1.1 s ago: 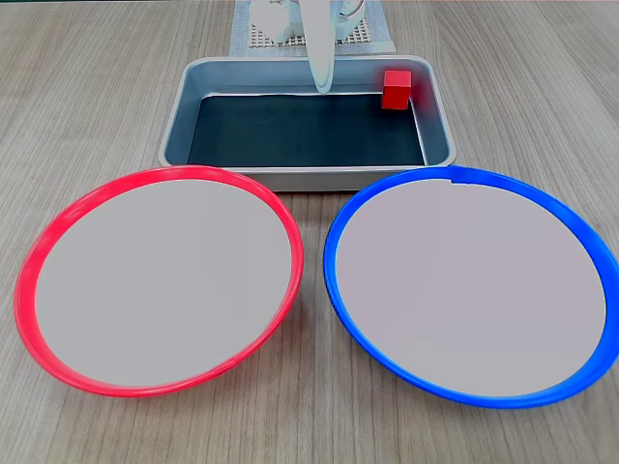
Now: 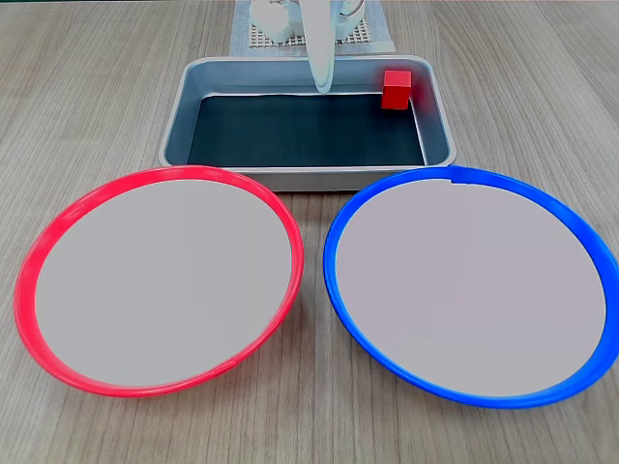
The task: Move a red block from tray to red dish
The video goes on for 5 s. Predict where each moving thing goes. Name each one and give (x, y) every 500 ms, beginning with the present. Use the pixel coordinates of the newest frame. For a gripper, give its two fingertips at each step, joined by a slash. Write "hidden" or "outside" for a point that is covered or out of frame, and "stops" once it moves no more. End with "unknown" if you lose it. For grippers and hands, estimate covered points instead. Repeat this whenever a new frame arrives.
red block: (397, 90) (397, 90) (397, 90) (397, 90) (392, 91) (381, 94) (370, 98) (361, 88) (356, 60) (173, 34) (199, 180)
white robot gripper: (323, 94)/(323, 87) outside outside outside (351, 83)/(399, 71) (350, 94)/(392, 83) (349, 104)/(385, 95) (345, 99)/(378, 91) (338, 71)/(374, 64) (148, 38)/(200, 46) (171, 180)/(263, 191)

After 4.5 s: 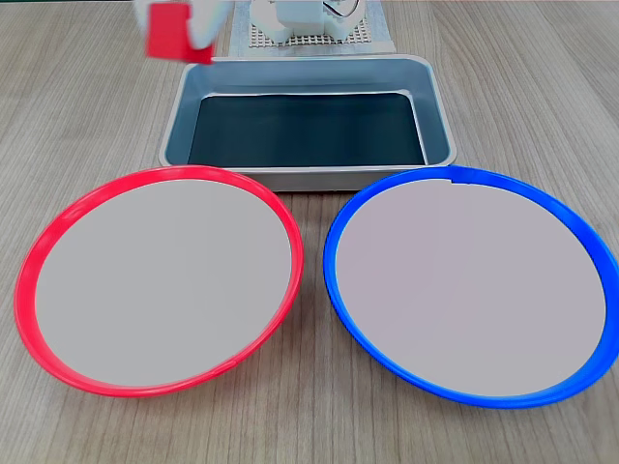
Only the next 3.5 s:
red block: (173, 34) (199, 180) (213, 295) (187, 286) stops
white robot gripper: (148, 38)/(200, 46) (171, 180)/(263, 191) (197, 249)/(297, 258) (245, 67)/(251, 61) (318, 71)/(317, 63) (311, 90)/(309, 81) (311, 92)/(309, 84) (310, 94)/(309, 86)

